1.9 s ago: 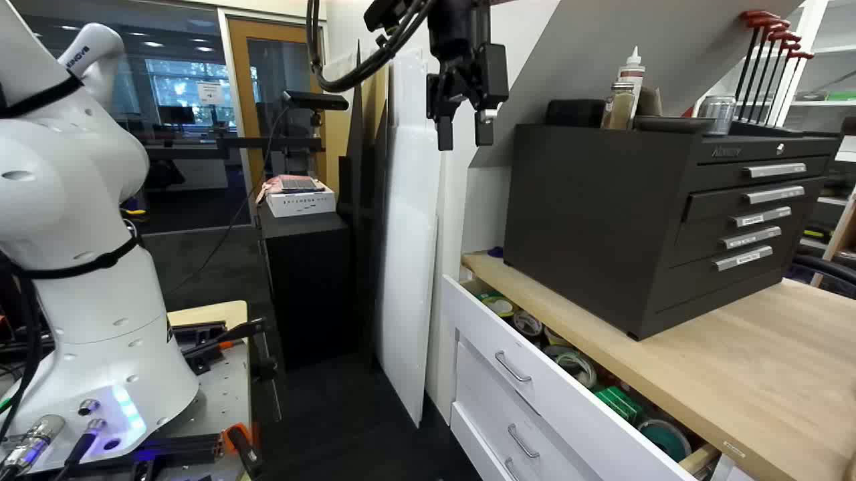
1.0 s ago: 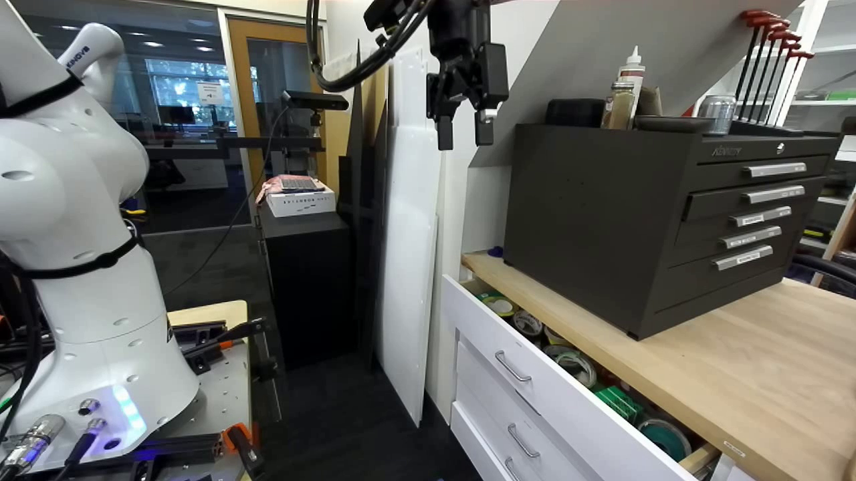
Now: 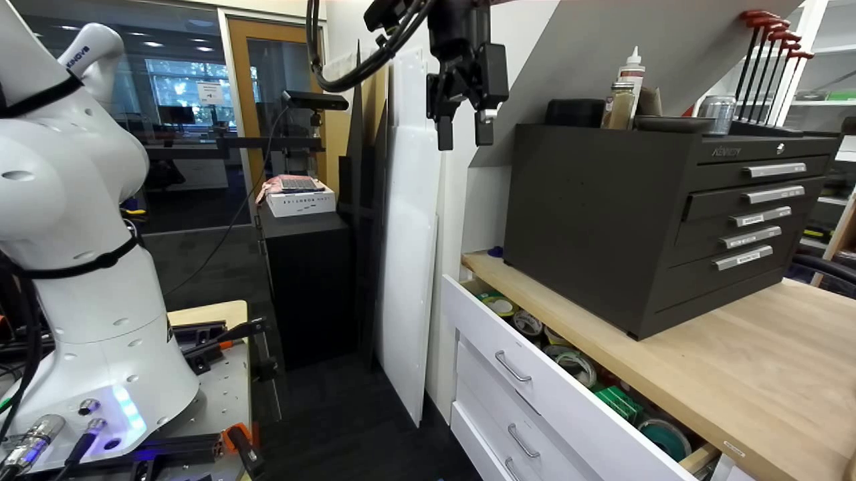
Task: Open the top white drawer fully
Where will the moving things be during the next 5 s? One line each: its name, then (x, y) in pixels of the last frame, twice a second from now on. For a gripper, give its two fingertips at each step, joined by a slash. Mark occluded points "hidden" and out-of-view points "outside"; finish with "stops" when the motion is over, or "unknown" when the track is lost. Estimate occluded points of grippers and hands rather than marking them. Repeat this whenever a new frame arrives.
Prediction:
gripper: (485, 142)/(449, 149) (485, 142)/(449, 149) (489, 149)/(451, 155) (497, 210)/(452, 208) (475, 241)/(432, 238) (472, 246)/(429, 242) (467, 280)/(425, 273) (482, 283)/(441, 281) (480, 287)/(442, 287) (477, 296)/(439, 295) (477, 315)/(440, 317)

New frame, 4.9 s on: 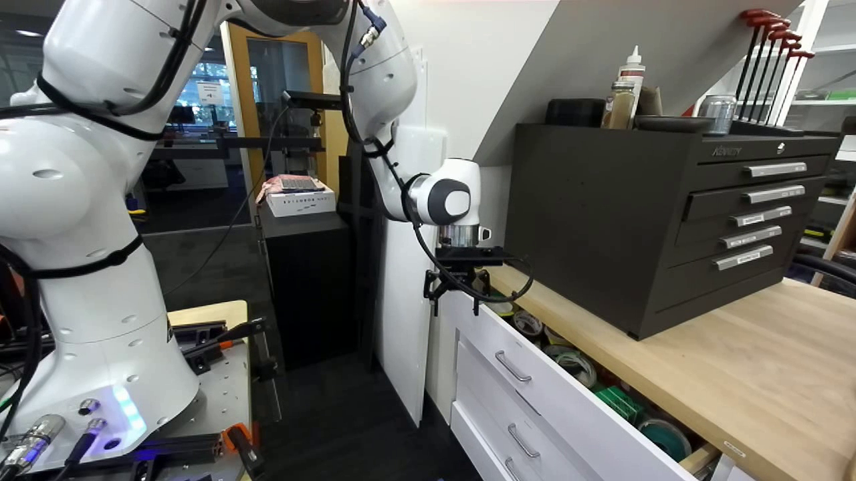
white drawer with tape rolls: (562, 379) (562, 379) (562, 379) (562, 379) (562, 379) (562, 379) (562, 379) (561, 380) (555, 381) (537, 387) (515, 395)
gripper: (476, 314)/(439, 315) (490, 314)/(456, 320) (504, 309)/(471, 319) (510, 320)/(478, 330) (516, 323)/(485, 334) (516, 330)/(486, 341) (516, 333)/(498, 340) (514, 334)/(503, 339) (510, 335)/(498, 340) (479, 345)/(467, 351) (433, 364)/(420, 369)

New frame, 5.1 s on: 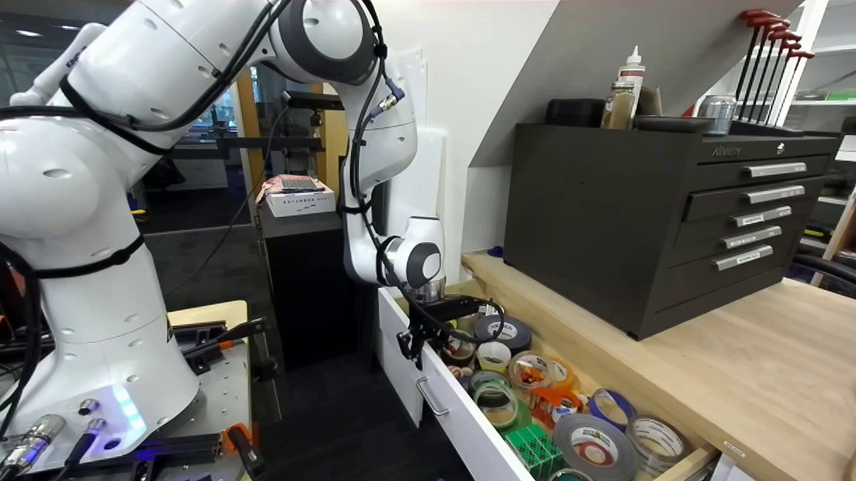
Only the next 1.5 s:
gripper: (433, 364)/(421, 369) (446, 345)/(422, 354) (456, 307)/(424, 315) (465, 289)/(428, 292)

